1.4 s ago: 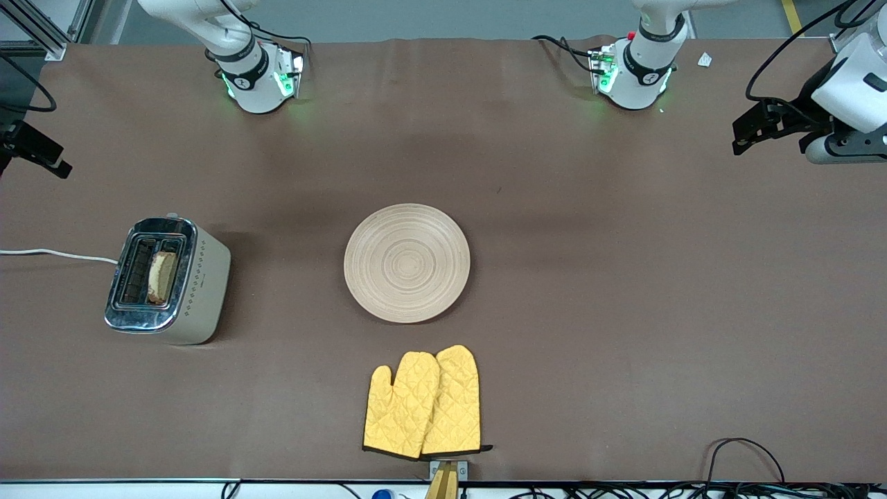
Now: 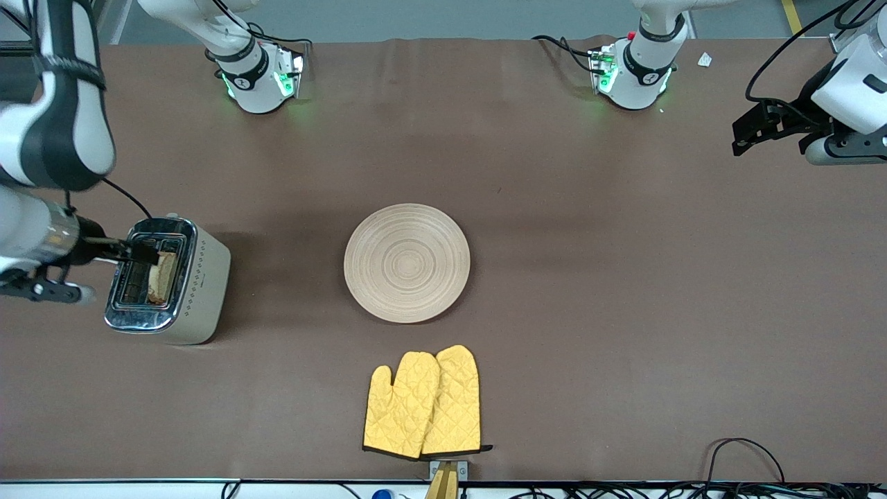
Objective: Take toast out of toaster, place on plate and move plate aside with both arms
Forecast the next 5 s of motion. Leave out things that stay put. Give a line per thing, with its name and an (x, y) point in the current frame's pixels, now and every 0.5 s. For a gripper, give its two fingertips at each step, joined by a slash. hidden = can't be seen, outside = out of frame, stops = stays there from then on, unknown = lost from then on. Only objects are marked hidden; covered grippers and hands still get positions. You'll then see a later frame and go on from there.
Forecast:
slice of toast: (162, 277) (162, 277) (162, 277) (160, 275) (251, 257) (366, 257) (400, 263) stops
robot's left gripper: (737, 151)/(798, 150) (736, 151)/(796, 150) (735, 152)/(795, 151) (731, 155)/(791, 155) (729, 157)/(789, 157) (729, 158)/(788, 158) (701, 171)/(754, 174) (633, 220)/(671, 229) (565, 257)/(593, 272) (510, 272)/(529, 282) (471, 262)/(484, 270)
robot's right gripper: (106, 253)/(153, 259) (135, 271)/(171, 276) (149, 274)/(158, 275) (146, 272)/(149, 272) (221, 249)/(225, 248) (357, 254)/(360, 253) (391, 262)/(401, 262) (327, 276)/(363, 270) (228, 284)/(273, 278) (136, 275)/(185, 276) (82, 261)/(133, 263)

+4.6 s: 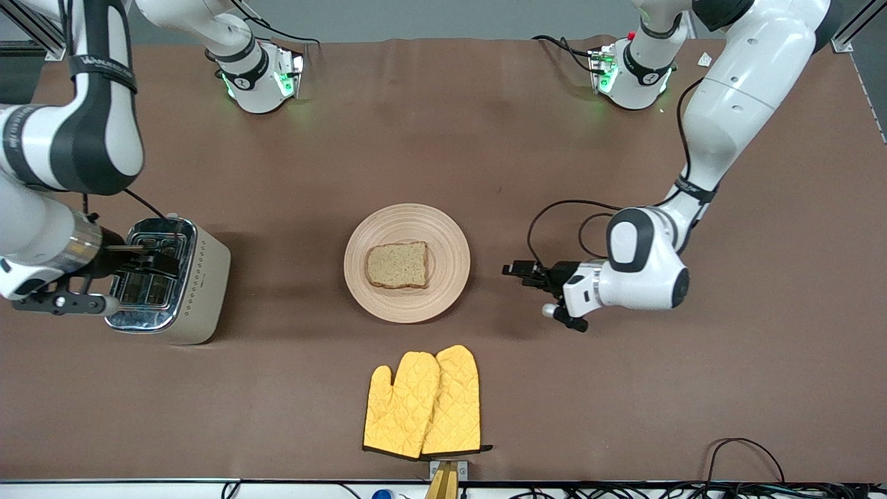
slice of toast: (396, 265) (396, 265) (396, 265) (434, 273) (504, 290) (555, 301) (586, 308) (617, 314) (625, 316) stops
round wooden plate: (407, 263) (407, 263) (407, 263) (445, 272) (516, 288) (567, 299) (598, 306) (628, 312) (636, 313) stops
robot's left gripper: (501, 270)/(519, 280) (467, 262)/(480, 269) (457, 260)/(464, 264) (463, 269)/(465, 270) (538, 286)/(539, 288) (659, 299)/(660, 300) (689, 299)/(689, 299) (689, 298)/(691, 300) (718, 312)/(731, 319) (720, 306)/(758, 309) (718, 276)/(766, 276)
robot's right gripper: (123, 271)/(172, 274) (68, 255)/(120, 258) (22, 222)/(77, 223) (23, 218)/(78, 219) (16, 211)/(73, 211) (25, 194)/(82, 193) (26, 190)/(82, 191) (14, 188)/(72, 189) stops

